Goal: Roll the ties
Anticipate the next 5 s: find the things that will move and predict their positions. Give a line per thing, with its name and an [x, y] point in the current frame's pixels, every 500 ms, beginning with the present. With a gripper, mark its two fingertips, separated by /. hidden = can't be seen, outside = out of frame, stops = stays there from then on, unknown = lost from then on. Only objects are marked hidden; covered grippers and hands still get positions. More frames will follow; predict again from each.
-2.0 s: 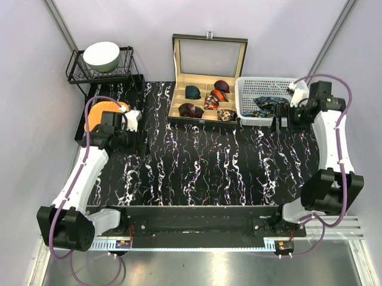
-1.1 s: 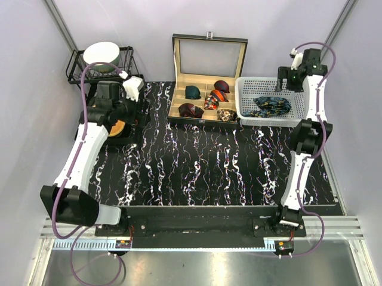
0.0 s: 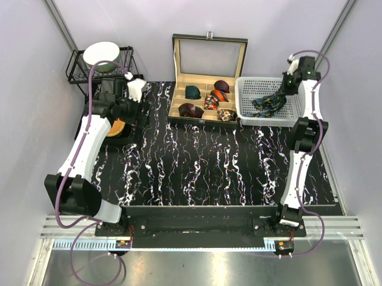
blue floral tie: [268, 105] [273, 66] [236, 142] [241, 172] [245, 176] [245, 176] [245, 177] [232, 161] [210, 171] [212, 171] [214, 171]
left gripper: [141, 129]/[146, 119] [144, 136]/[150, 126] [141, 147]/[150, 137] [156, 170]/[167, 162] [192, 184]/[206, 179] [212, 187]/[227, 182] [221, 178]/[226, 176] [206, 157]/[210, 155] [159, 173]/[162, 170] [160, 176]/[163, 173] [160, 178]/[163, 175]
right gripper: [280, 94]/[283, 95] [287, 59]/[290, 62] [248, 123]/[251, 126] [262, 143]/[263, 156] [281, 134]/[290, 144] [288, 129]/[300, 136] [289, 127]/[302, 133] [278, 130]/[291, 136] [251, 141]/[263, 144] [209, 150]/[221, 160] [200, 153]/[208, 161]

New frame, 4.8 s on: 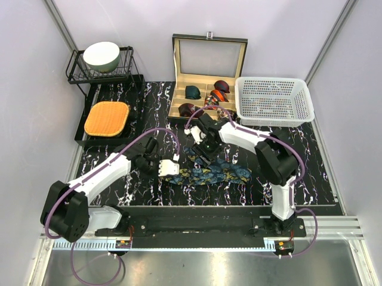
blue floral tie: [213, 172] [215, 171] [232, 166] [235, 174] [237, 180] [240, 181] [239, 178] [239, 175] stops
left gripper: [160, 177]/[163, 175] [159, 179]/[162, 176] [152, 176]/[155, 174] [152, 175]/[155, 172] [151, 175]/[156, 171] [149, 180]/[159, 171] [156, 176]/[164, 170] [161, 174]/[168, 170] [172, 175]/[182, 170] [202, 175]/[213, 173] [203, 176]/[213, 174]
right gripper: [195, 154]/[206, 164] [209, 153]/[212, 155] [264, 150]/[268, 153] [286, 166]/[289, 169] [298, 176]/[303, 180] [297, 179]/[302, 182] [300, 174]/[305, 177] [303, 169]/[307, 172] stops

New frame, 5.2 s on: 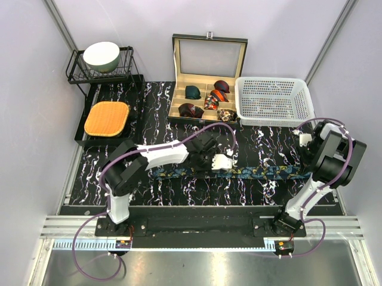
blue floral tie: [242, 173] [260, 170] [267, 166] [267, 166] [267, 165] [270, 159] [270, 159] [270, 159] [271, 159] [273, 156] [273, 155]
left gripper: [202, 175]/[211, 173] [171, 160]/[179, 155] [165, 173]/[171, 164] [182, 181]/[192, 174] [184, 177]/[193, 174] [182, 165]/[190, 163] [181, 169]/[190, 164] [181, 169]/[190, 164] [181, 165]/[189, 162] [178, 160]/[186, 157] [179, 161]/[187, 155]
right gripper: [304, 168]/[307, 171] [313, 160]/[317, 163] [320, 148]/[325, 150] [280, 164]/[286, 166] [279, 165]/[285, 166] [277, 159]/[284, 161] [258, 155]/[270, 161] [256, 159]/[268, 165] [255, 154]/[267, 159] [258, 143]/[268, 148] [238, 122]/[248, 125]

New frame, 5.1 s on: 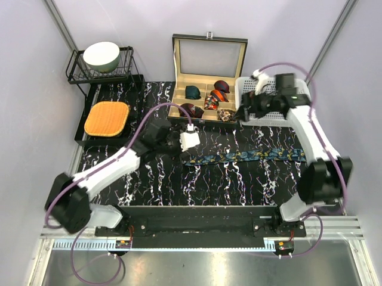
left gripper: [180, 161]/[187, 155] [175, 169]/[186, 162] [178, 164]/[188, 161] [184, 163]/[191, 161] [192, 159]/[199, 157] [197, 159]/[204, 157] [198, 159]/[205, 158] [198, 160]/[206, 158] [198, 160]/[206, 158] [198, 160]/[207, 158] [200, 163]/[209, 159]
right gripper: [235, 118]/[245, 122] [211, 149]/[222, 150] [211, 155]/[221, 155] [211, 156]/[220, 155] [211, 157]/[220, 155] [212, 156]/[221, 155] [216, 153]/[224, 152] [220, 149]/[228, 149] [223, 147]/[230, 148] [221, 150]/[229, 150] [217, 155]/[226, 153]

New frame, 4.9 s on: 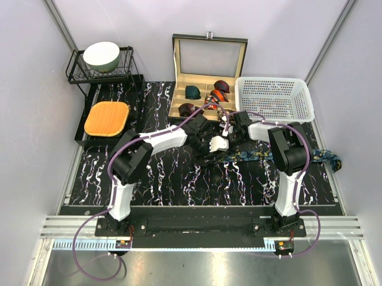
left gripper: [199, 163]/[209, 159] [201, 161]/[209, 159] [199, 163]/[208, 160] [186, 161]/[198, 156] [194, 157]/[203, 152] [197, 158]/[206, 154] [200, 158]/[209, 156] [201, 159]/[209, 156] [201, 159]/[209, 156] [200, 162]/[209, 158] [201, 162]/[211, 157]
right gripper: [217, 155]/[226, 153] [217, 155]/[226, 153] [217, 155]/[226, 153] [213, 157]/[226, 154] [213, 157]/[226, 154] [217, 154]/[228, 152] [221, 151]/[230, 150] [222, 150]/[230, 150] [223, 150]/[231, 150] [223, 153]/[233, 152] [223, 153]/[233, 152]

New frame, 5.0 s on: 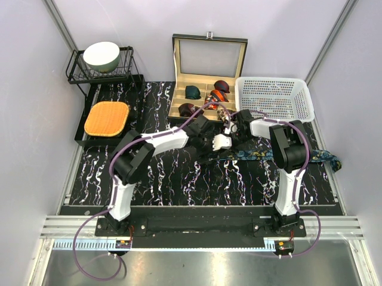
left gripper: [201, 163]/[211, 157] [205, 158]/[213, 156] [202, 160]/[210, 159] [201, 161]/[209, 159] [201, 161]/[210, 159] [199, 164]/[209, 160] [189, 166]/[201, 159] [197, 161]/[207, 157] [203, 161]/[212, 157] [199, 164]/[210, 159] [195, 164]/[207, 159]
right gripper: [223, 153]/[233, 152] [227, 150]/[235, 150] [226, 144]/[235, 147] [225, 150]/[233, 150] [222, 154]/[231, 153] [218, 156]/[230, 154] [215, 159]/[228, 155] stops

